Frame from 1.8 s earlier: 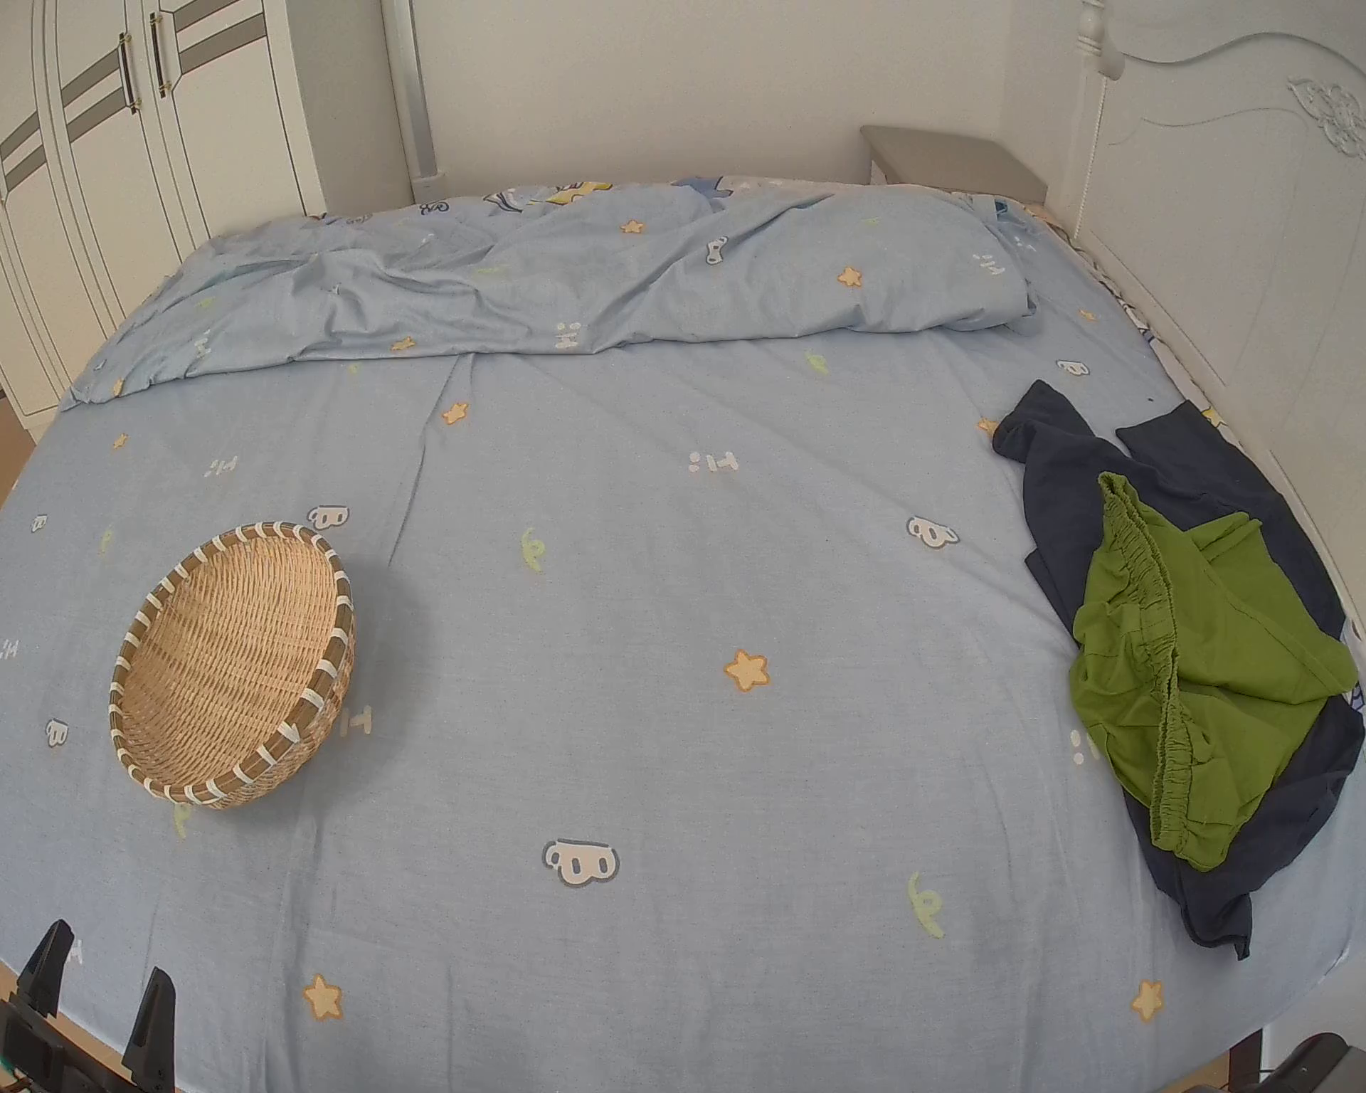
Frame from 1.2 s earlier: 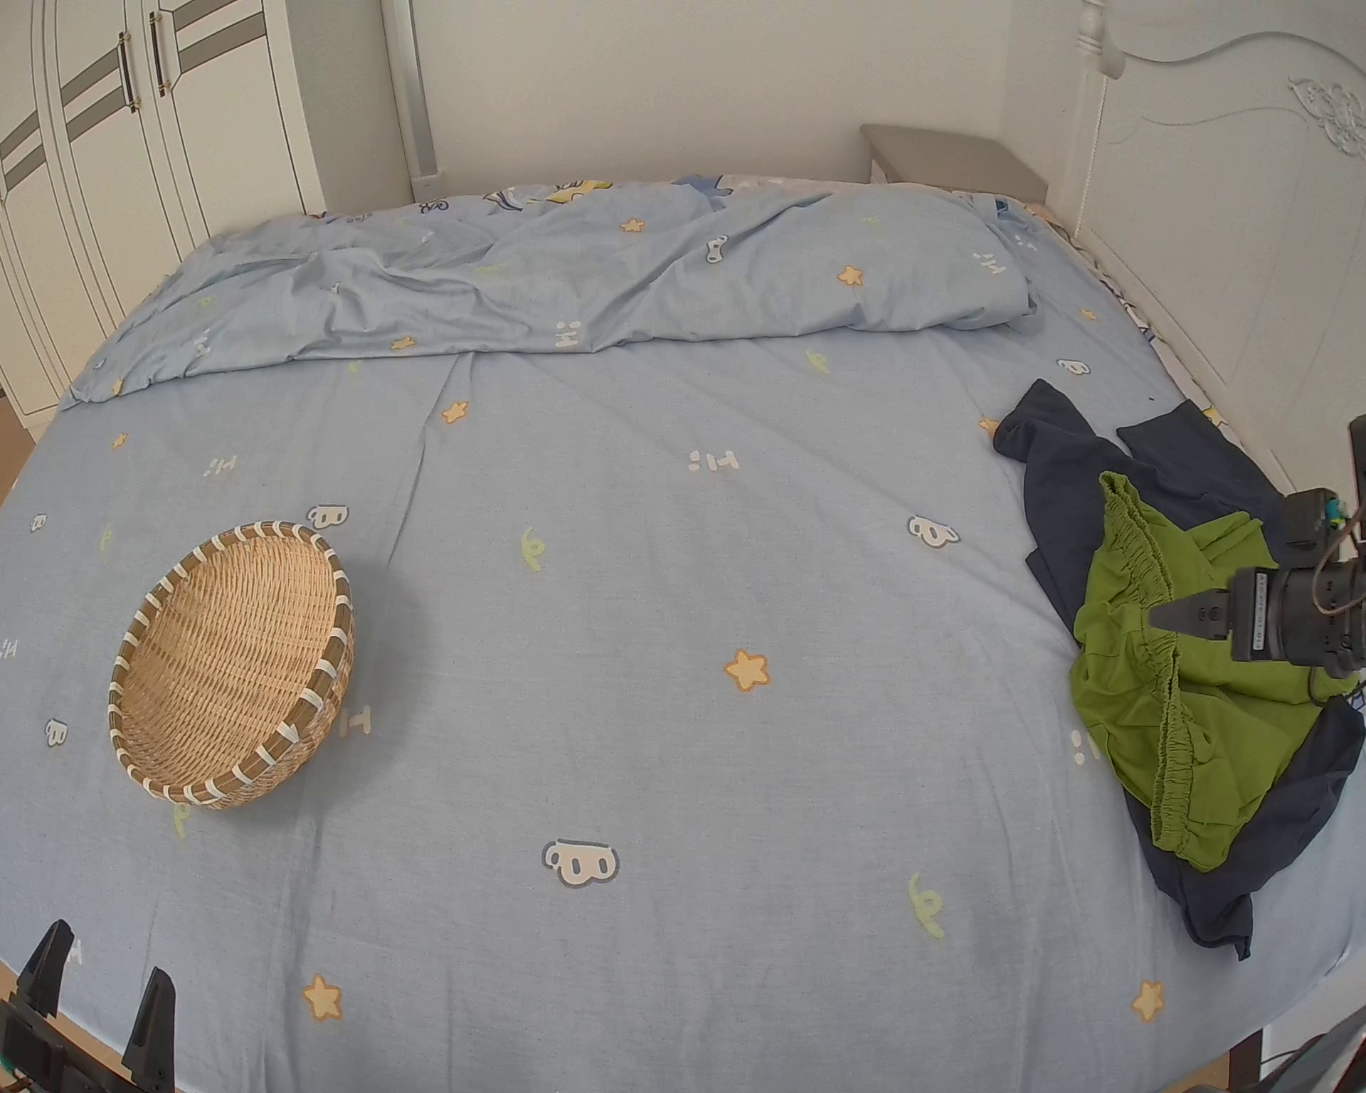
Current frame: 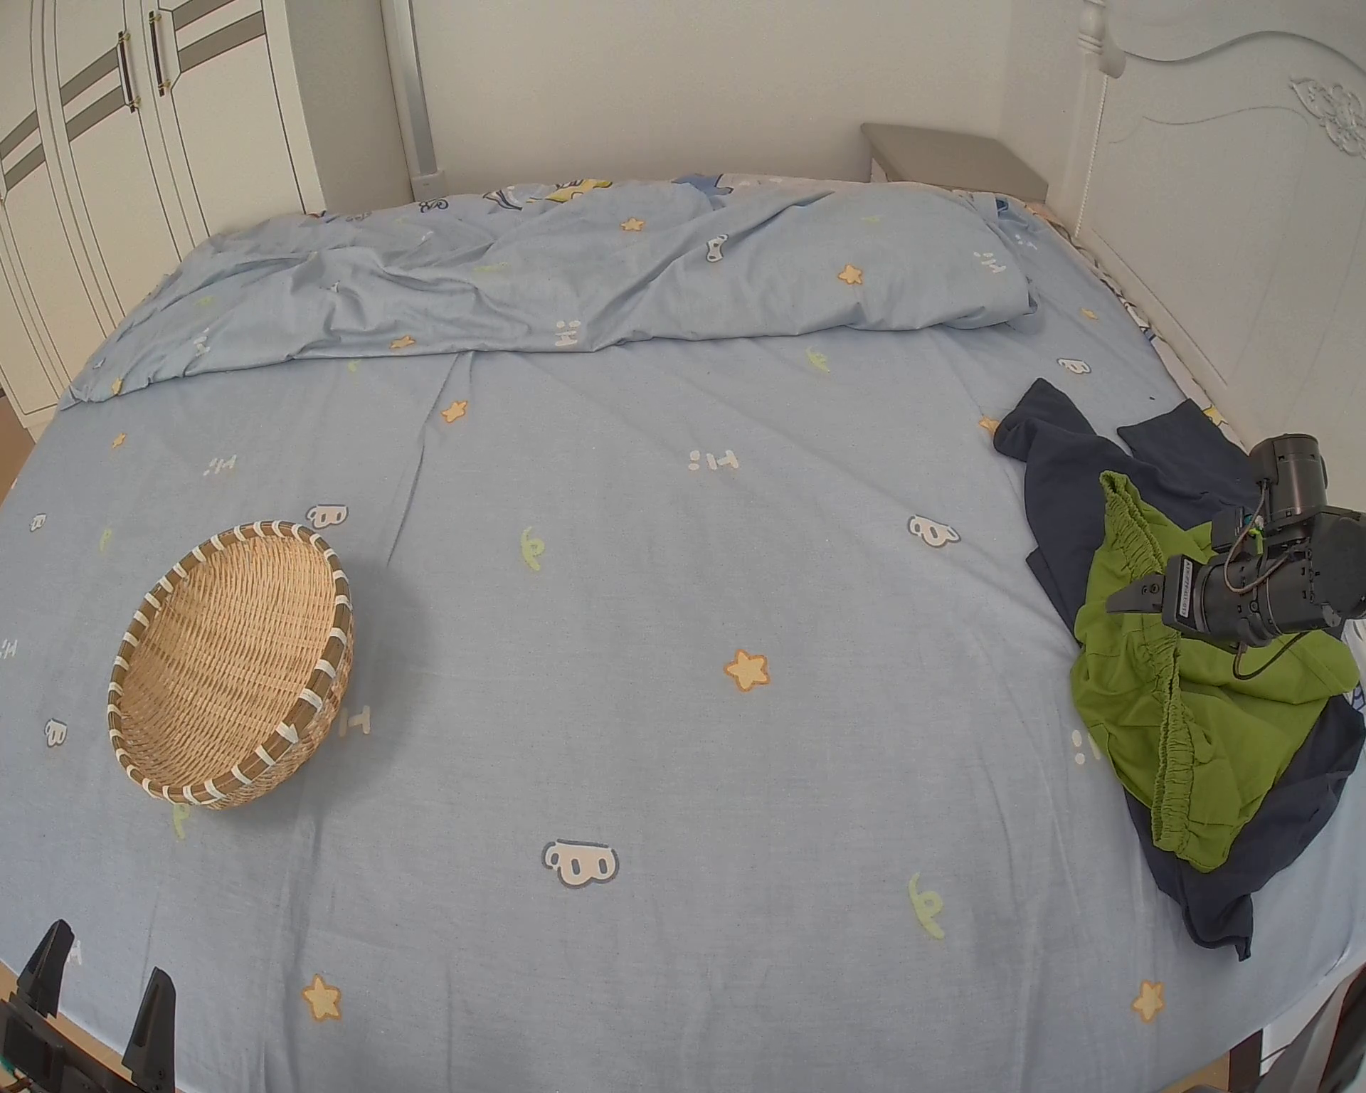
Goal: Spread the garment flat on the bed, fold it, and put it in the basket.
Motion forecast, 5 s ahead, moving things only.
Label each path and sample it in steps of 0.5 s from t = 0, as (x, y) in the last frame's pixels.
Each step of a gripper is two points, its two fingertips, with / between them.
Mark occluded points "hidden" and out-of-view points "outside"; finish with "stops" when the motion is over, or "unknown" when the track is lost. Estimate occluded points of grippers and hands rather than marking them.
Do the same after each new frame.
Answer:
green shorts: (1197, 668) (1195, 670) (1168, 668) (941, 675) (822, 743) (807, 747) stops
robot's left gripper: (61, 916)/(155, 966) (61, 916)/(155, 966) (61, 916)/(155, 966) (61, 916)/(155, 966) (61, 916)/(155, 966) (61, 916)/(155, 966) (62, 916)/(158, 970) outside/(71, 913) (168, 768)/(184, 793) (420, 757)/(462, 770) (518, 890)/(560, 901)
robot's right gripper: (1104, 609)/(1164, 631) (1120, 608)/(1127, 611) (1043, 568)/(1051, 570) (757, 473)/(772, 475) (531, 601)/(610, 600) (530, 669)/(672, 662) (818, 669)/(921, 692) (1037, 681)/(1090, 715) (1058, 679)/(1105, 712) (1058, 692)/(1105, 719) (1057, 702)/(1104, 725)

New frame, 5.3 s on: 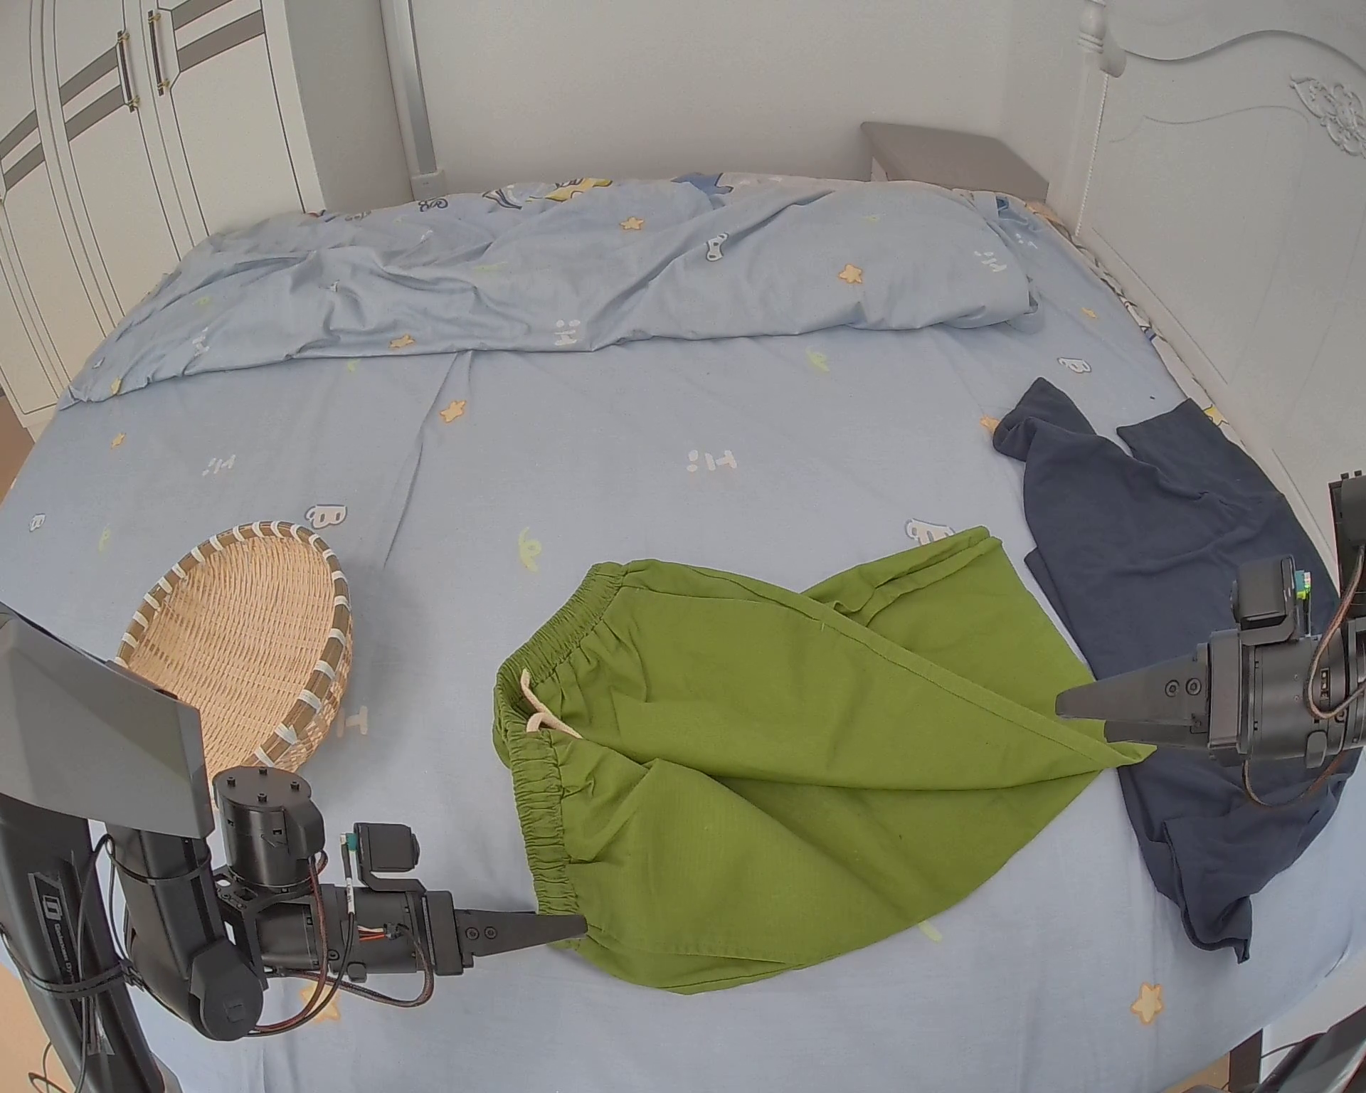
green shorts: (807, 747) (799, 747) (790, 747) (772, 753) (739, 767) (706, 781) stops
robot's left gripper: (527, 913)/(572, 917) (556, 907)/(602, 909) (549, 930)/(553, 930) (461, 963)/(465, 961) (365, 938)/(369, 937) stops
robot's right gripper: (1053, 709)/(1100, 730) (1050, 712)/(1098, 732) (1049, 713)/(1097, 733) (1045, 722)/(1093, 741) (1010, 778)/(1068, 781) (1036, 875)/(1095, 864) (1038, 921)/(1097, 907) (1006, 872)/(1063, 860) (1008, 836)/(1059, 836) (1018, 857)/(1070, 857) (1022, 864)/(1074, 862)

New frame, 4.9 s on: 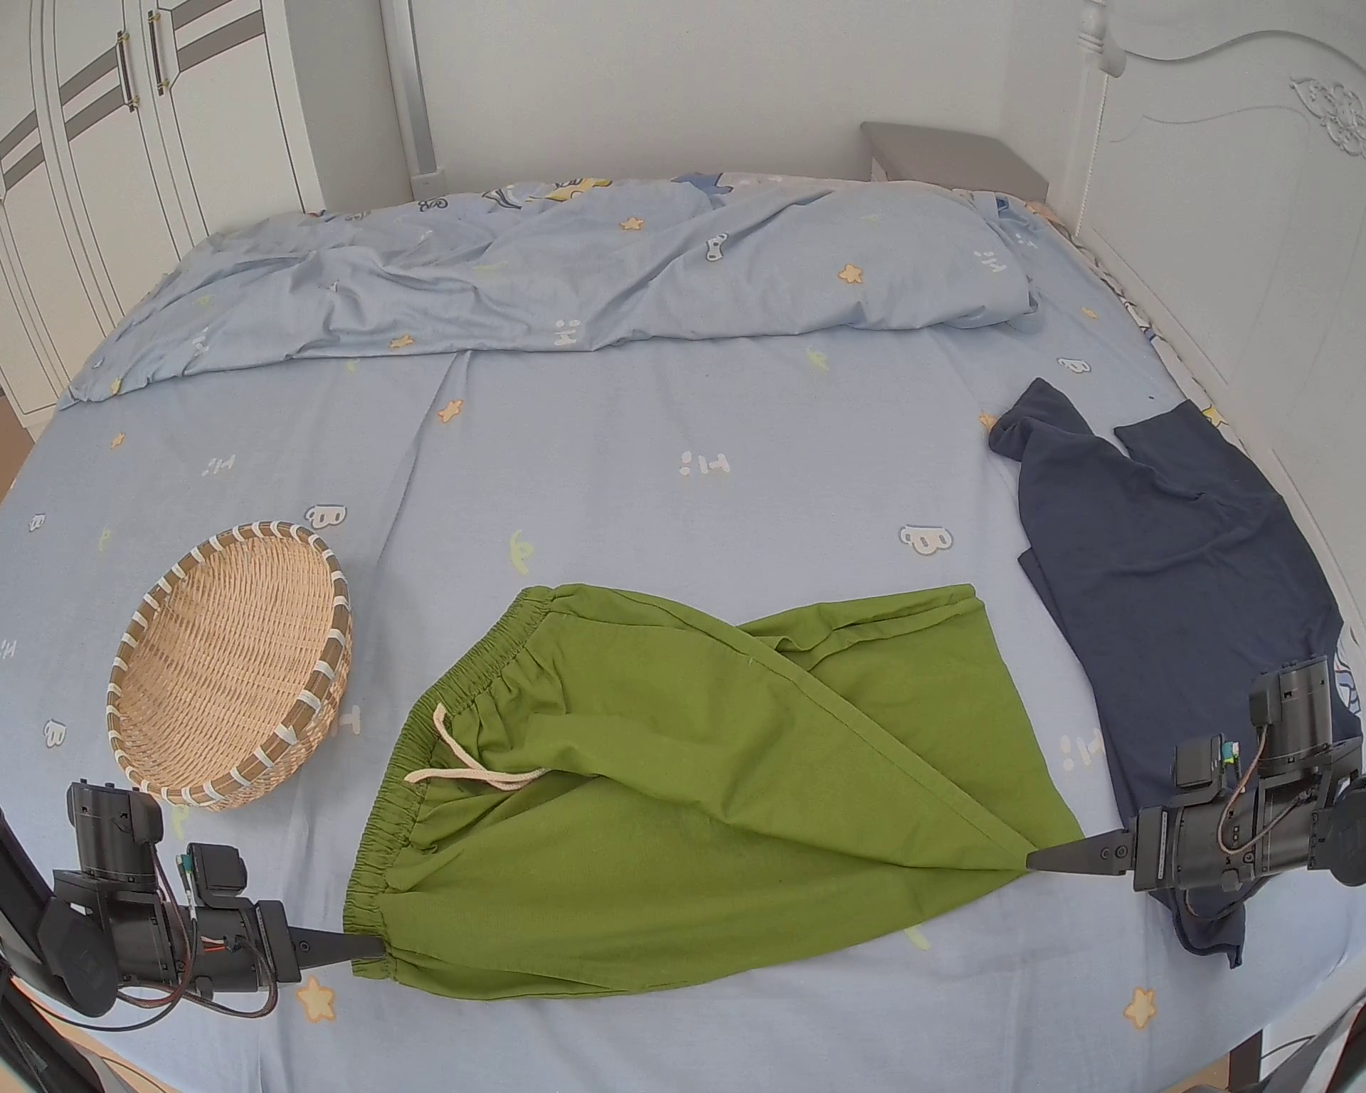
robot's right gripper: (1023, 863)/(1074, 861) (1022, 867)/(1064, 866) (1042, 828)/(1044, 828) (1039, 574)/(1042, 575) (1023, 550)/(1026, 553) (1056, 771)/(1106, 797) (1047, 826)/(1096, 849) (1027, 832)/(1075, 858) (1012, 827)/(1060, 854) (1033, 849)/(1037, 851) (1032, 736)/(1035, 740)

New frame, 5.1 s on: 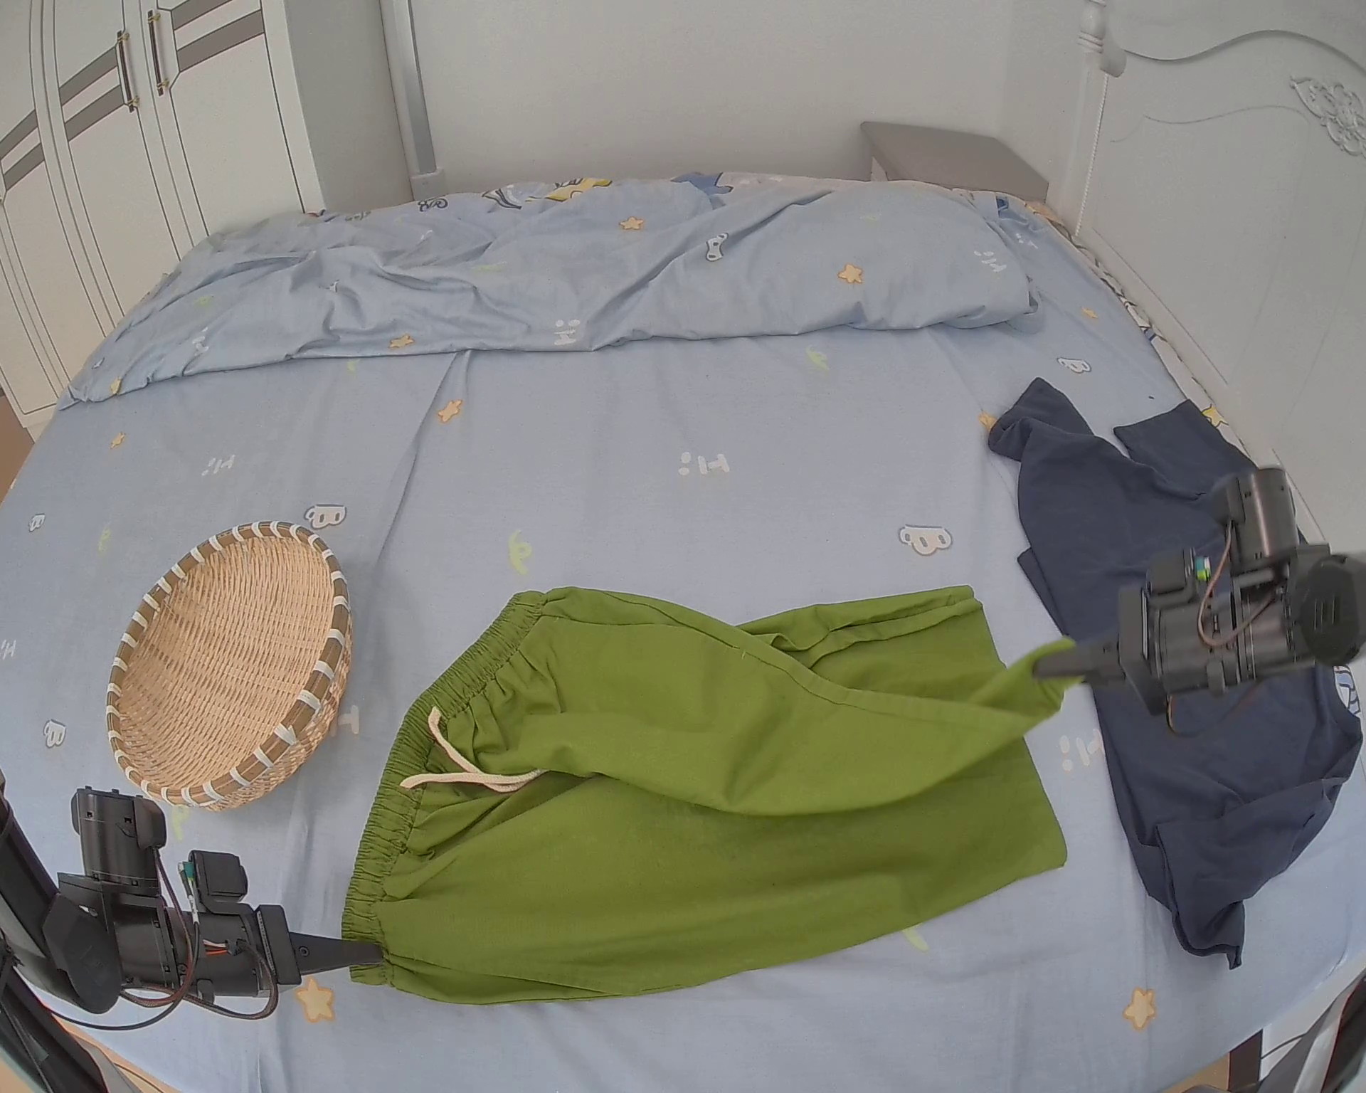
robot's right gripper: (1029, 673)/(1033, 677) (987, 504)/(1000, 519) (948, 556)/(1006, 620) (1044, 451)/(1088, 526) (1064, 621)/(1103, 678) (1029, 820)/(1066, 836) (1006, 899)/(1045, 905) (1001, 866)/(1040, 878) (992, 853)/(1029, 867) (1018, 854)/(1022, 855) (1029, 890)/(1032, 891)

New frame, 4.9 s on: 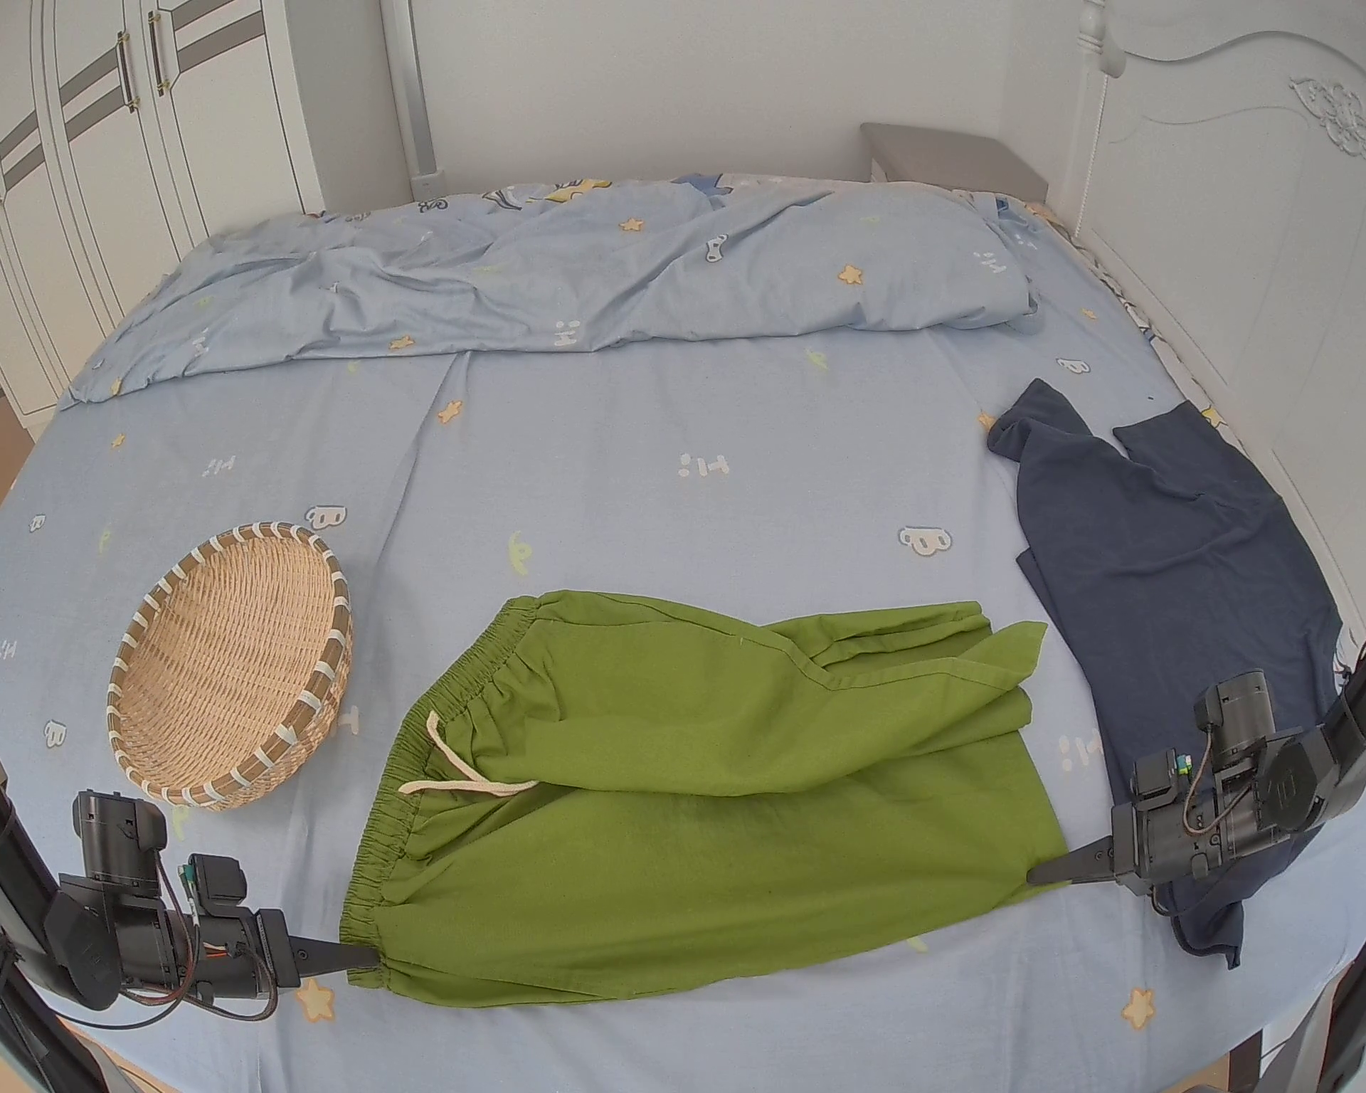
green shorts: (706, 790) (706, 850) (696, 892) (702, 901) stops
robot's left gripper: (363, 952)/(367, 950) (359, 1003)/(363, 1000) (326, 1002)/(331, 1001) (341, 1042)/(346, 1042) (331, 1048)/(347, 1049) (305, 1038)/(367, 1042) (250, 925)/(309, 915) (345, 671)/(409, 614) (444, 619)/(511, 562) (472, 678)/(539, 627) (501, 705)/(556, 667)
robot's right gripper: (1025, 877)/(1028, 879) (1043, 955)/(1046, 955) (1052, 1017)/(1055, 1017) (1048, 1009)/(1052, 1009) (1048, 1015)/(1052, 1015) (1032, 1015)/(1076, 1011) (1074, 961)/(1117, 944) (1137, 686)/(1172, 677) (1148, 619)/(1183, 619) (1141, 623)/(1178, 623) (1130, 634)/(1166, 630)

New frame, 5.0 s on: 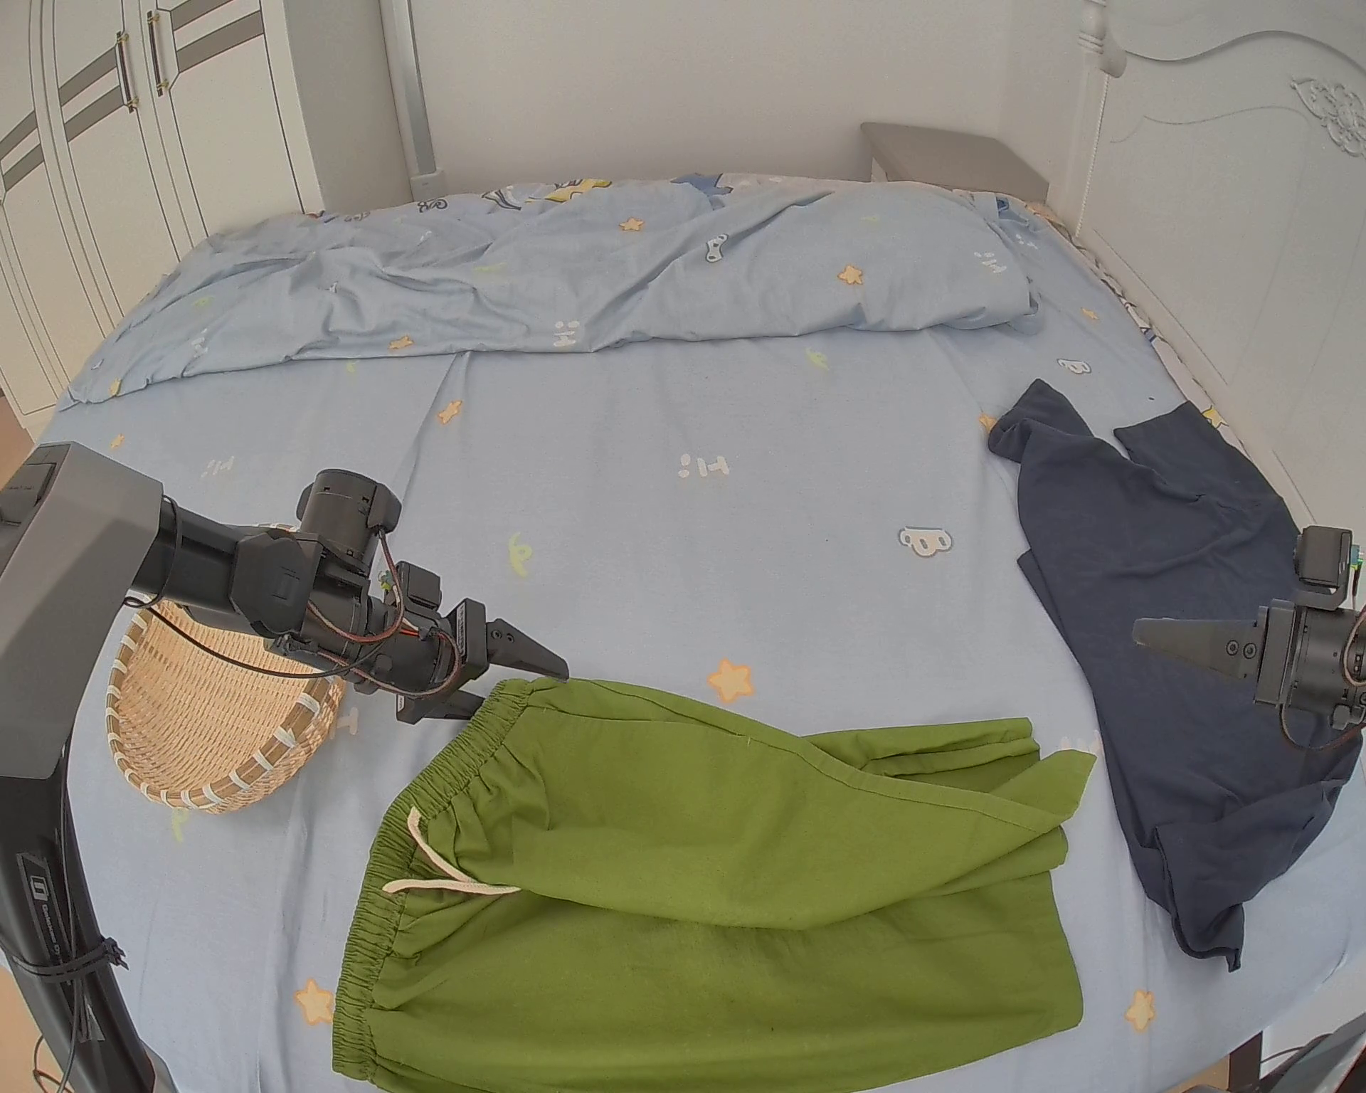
green shorts: (704, 905) (704, 903) (698, 892) (697, 886) (696, 882) (696, 882) (696, 882) (698, 878) (701, 862) (705, 822) (708, 786)
wicker basket: (231, 664) (231, 664) (224, 664) (211, 663) (202, 662) (201, 662) (201, 662) (201, 662) (198, 660) stops
robot's left gripper: (501, 705)/(556, 667) (514, 687)/(522, 682) (450, 659)/(456, 653) (433, 652)/(439, 646) (418, 653)/(425, 648) (420, 657)/(427, 651) (421, 656)/(427, 650) (421, 657)/(427, 651) (417, 645)/(423, 640) (398, 597)/(404, 592) (382, 569)/(388, 564)
robot's right gripper: (1130, 634)/(1166, 630) (1119, 648)/(1156, 643) (1105, 654)/(1144, 652) (1064, 601)/(1108, 611) (1038, 694)/(1085, 703) (1016, 708)/(1063, 716) (993, 713)/(1040, 718) (1028, 705)/(1032, 705) (1030, 642)/(1033, 643) (1003, 499)/(1007, 500) (975, 455)/(979, 456)

